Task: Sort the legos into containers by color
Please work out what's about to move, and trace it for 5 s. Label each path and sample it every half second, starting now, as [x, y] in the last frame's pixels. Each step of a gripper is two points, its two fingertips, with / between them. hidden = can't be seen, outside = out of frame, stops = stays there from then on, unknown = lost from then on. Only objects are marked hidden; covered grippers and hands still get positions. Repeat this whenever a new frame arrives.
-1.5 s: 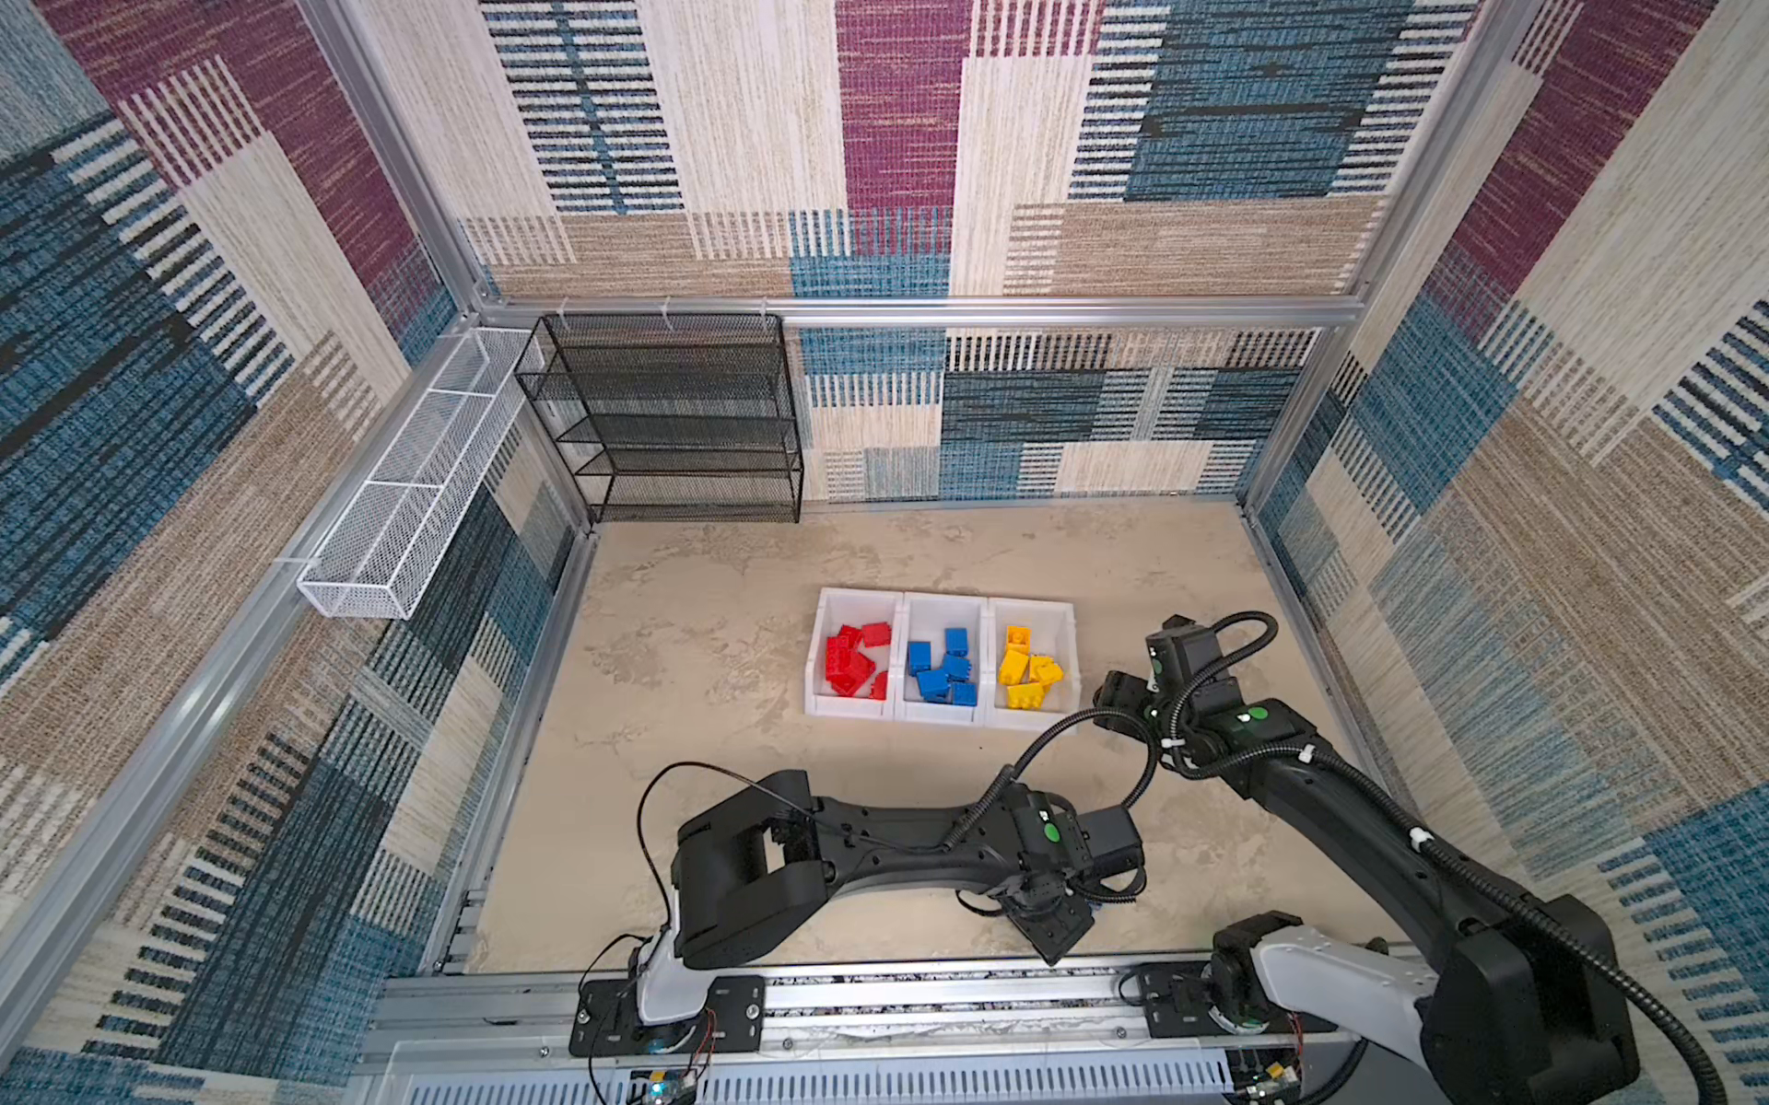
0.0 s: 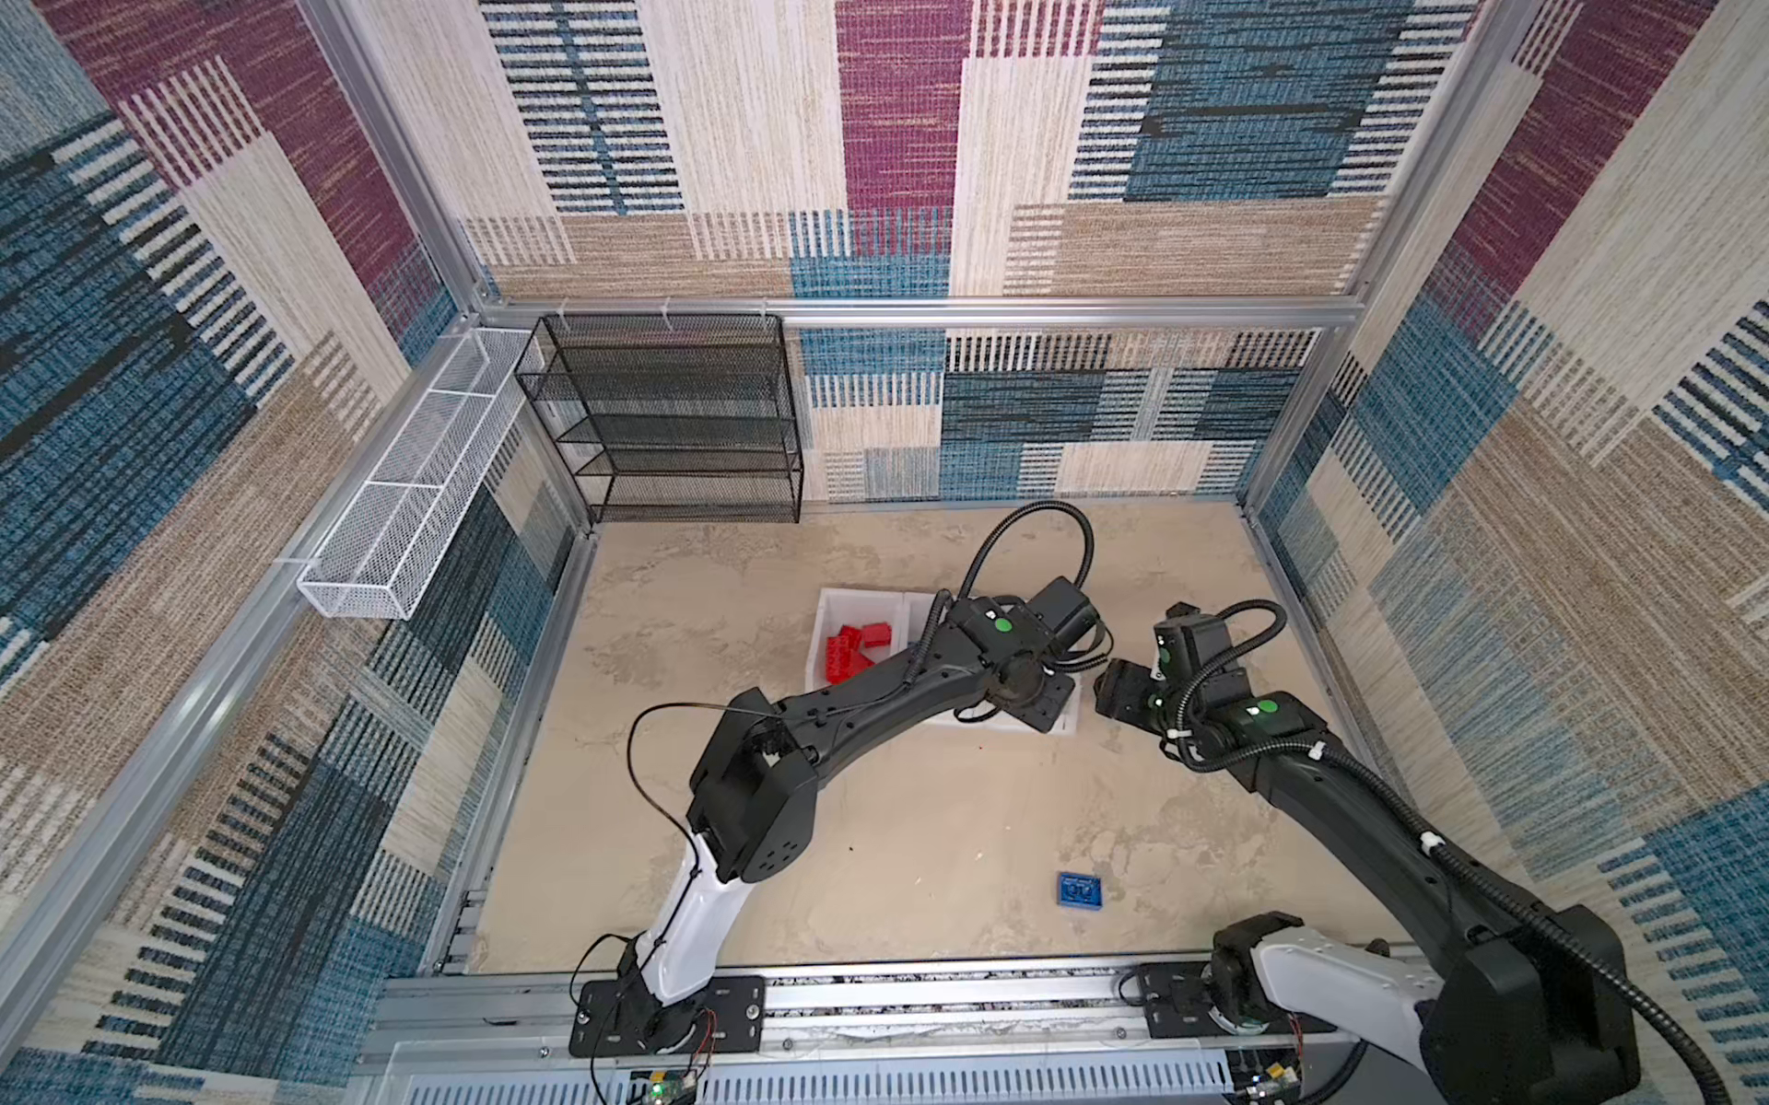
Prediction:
blue lego brick: [1078, 890] [1078, 890] [1078, 890] [1078, 890] [1078, 890] hidden hidden hidden [945, 655] stops
robot's left gripper: [1018, 693]/[1049, 710] [1007, 648]/[1045, 667] [946, 637]/[988, 654] [817, 676]/[865, 683] [789, 710]/[837, 712] [784, 709]/[832, 711] [775, 707]/[825, 707] [769, 711]/[819, 711] [704, 678]/[766, 675] [638, 704]/[709, 694] [662, 667]/[728, 661]
robot's right gripper: [1097, 684]/[1147, 703] [1099, 689]/[1149, 708] [1069, 719]/[1118, 734] [1046, 840]/[1099, 850] [1051, 883]/[1102, 890] [1055, 891]/[1092, 896] [977, 691]/[1011, 695] [926, 624]/[975, 623] [976, 591]/[1041, 590] [1158, 672]/[1232, 686] [1143, 646]/[1212, 650]

